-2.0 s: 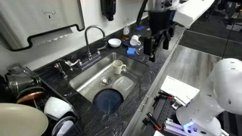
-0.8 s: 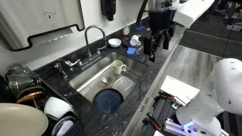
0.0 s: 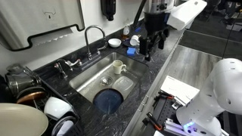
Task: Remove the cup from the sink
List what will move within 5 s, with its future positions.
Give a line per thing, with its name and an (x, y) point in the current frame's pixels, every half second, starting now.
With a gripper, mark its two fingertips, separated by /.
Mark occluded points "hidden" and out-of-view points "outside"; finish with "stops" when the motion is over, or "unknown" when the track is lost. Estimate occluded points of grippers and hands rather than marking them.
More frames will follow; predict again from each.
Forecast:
gripper: (159, 48)/(148, 59) (147, 52)/(137, 62) (144, 60)/(134, 69) (139, 60)/(131, 68) (136, 60)/(129, 67) (138, 59)/(133, 66) (139, 65)/(135, 71) (139, 65)/(134, 71) (134, 65)/(130, 72) (130, 63)/(127, 70) (126, 62)/(125, 69)

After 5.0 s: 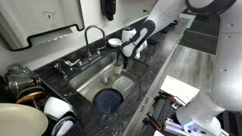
cream mug: (119, 67) (119, 67) (119, 67) (118, 68) (119, 68) (121, 66) (121, 62) (125, 56) (134, 52) (141, 51) (145, 51)
gripper: (126, 62)/(125, 69) (124, 64)/(124, 71) (124, 67)/(124, 71) (123, 68)/(123, 69) (124, 67)/(124, 69) (126, 65)/(126, 66) (127, 62)/(127, 63) (132, 55)/(132, 56) (140, 51)/(139, 52) (150, 51)/(149, 52) (152, 50)/(151, 53)

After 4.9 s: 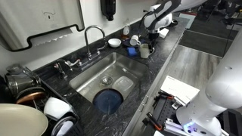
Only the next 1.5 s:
gripper: (152, 51)/(151, 52) (153, 48)/(151, 52) (155, 42)/(152, 47) (145, 38)/(144, 44)

